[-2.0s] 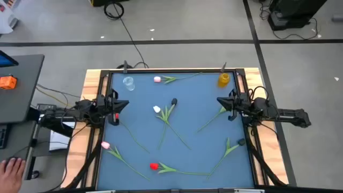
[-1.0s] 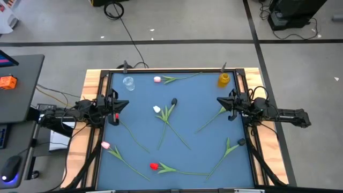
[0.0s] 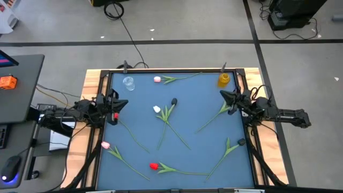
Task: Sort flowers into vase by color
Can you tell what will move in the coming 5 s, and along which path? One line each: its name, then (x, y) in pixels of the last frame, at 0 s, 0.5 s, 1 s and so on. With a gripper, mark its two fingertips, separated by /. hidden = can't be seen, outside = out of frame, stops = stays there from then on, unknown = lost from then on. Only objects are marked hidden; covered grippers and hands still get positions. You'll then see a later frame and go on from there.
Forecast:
robot's left gripper: (128, 102)/(128, 102) (125, 94)/(125, 94) (135, 105)/(135, 105) (135, 106)/(136, 108) (137, 109)/(140, 113) (135, 111)/(139, 116) (123, 108)/(128, 111) (118, 111)/(125, 111) (119, 120)/(127, 120) (122, 127)/(129, 126) (126, 131)/(134, 130)
robot's right gripper: (220, 91)/(220, 91) (237, 76)/(237, 76) (222, 86)/(222, 86) (211, 92)/(211, 92) (189, 103)/(193, 103) (207, 120)/(212, 121) (213, 122)/(219, 122) (210, 110)/(215, 110) (208, 96)/(213, 96) (210, 92)/(214, 92) (209, 92)/(214, 92)

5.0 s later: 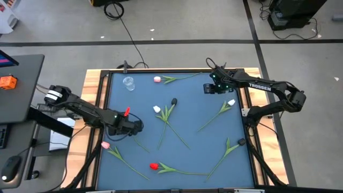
white tulip: (218, 114) (218, 114) (218, 114) (218, 114) (218, 114) (218, 114) (218, 114) (212, 109) (205, 102) (195, 93) (180, 86)
robot's left gripper: (126, 131)/(134, 130) (129, 133)/(136, 132) (126, 132)/(134, 131) (128, 132)/(135, 131) (128, 133)/(135, 132) (134, 133)/(141, 133) (144, 117)/(149, 120) (145, 115)/(149, 119) (147, 104)/(149, 110) (148, 95)/(149, 102) (150, 87)/(150, 98)
robot's right gripper: (209, 92)/(214, 92) (207, 95)/(212, 95) (205, 100)/(210, 99) (204, 102)/(209, 101) (203, 104)/(208, 103) (213, 116)/(218, 115) (217, 117)/(222, 118) (215, 114)/(220, 116) (217, 112)/(217, 112) (193, 95)/(193, 95) (179, 91)/(179, 91)

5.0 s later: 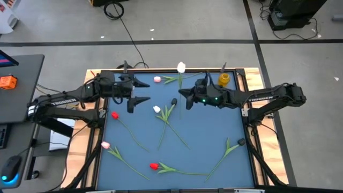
white tulip: (180, 86) (180, 88) (191, 81) (209, 66) (227, 58) (232, 55) (230, 56) (224, 62) stops
robot's right gripper: (179, 91)/(179, 91) (179, 92)/(179, 92) (188, 84)/(188, 84) (208, 69)/(208, 69) (230, 59)/(230, 59) (233, 53)/(233, 53) (230, 56)/(230, 56) (223, 67)/(226, 66) (217, 76)/(221, 77) (202, 89)/(205, 89) (185, 107)/(188, 108)

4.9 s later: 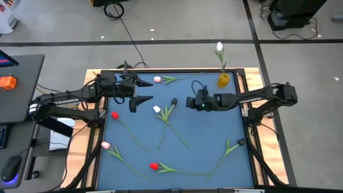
black tulip: (166, 122) (166, 122) (166, 122) (166, 122) (166, 122) (166, 122) (167, 121) (175, 115) (190, 101) (205, 87) (223, 72)
robot's right gripper: (187, 104)/(190, 105) (172, 112)/(175, 112) (166, 116)/(172, 116) (166, 115)/(170, 115) (166, 113)/(169, 114) (164, 117)/(167, 117) (165, 117)/(166, 117) (169, 114)/(170, 114) (182, 101)/(182, 101) (201, 88)/(202, 88) (223, 68)/(224, 68)

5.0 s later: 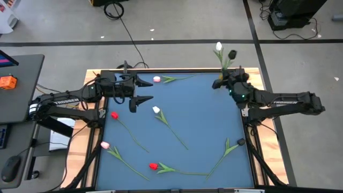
black tulip: (223, 72) (229, 62) (233, 55) (234, 57) (234, 59) stops
robot's right gripper: (223, 68)/(224, 68) (229, 58)/(229, 57) (232, 50)/(232, 50) (228, 55)/(229, 55) (222, 68)/(225, 68) (219, 86)/(221, 87) (211, 99)/(213, 101) (198, 121)/(200, 122) (213, 144)/(215, 142) (231, 138)/(232, 134) (234, 134)/(234, 130)

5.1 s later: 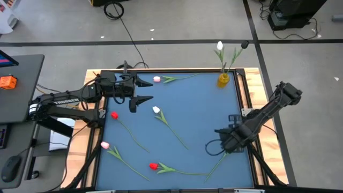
black tulip: (225, 156) (225, 156) (225, 156) (225, 156) (225, 156) (223, 157) (221, 169) (213, 167) (206, 164) (198, 162) (202, 161)
red tulip: (177, 170) (177, 170) (177, 170) (176, 170) (175, 170) (173, 165) stops
robot's right gripper: (232, 135)/(232, 131) (228, 148)/(226, 144) (232, 156)/(226, 151) (228, 156)/(224, 150) (226, 155)/(224, 152) (224, 154)/(223, 153) (222, 171)/(222, 170) (212, 168)/(212, 168) (202, 160)/(202, 159) (196, 161)/(196, 162) (199, 159)/(199, 159)

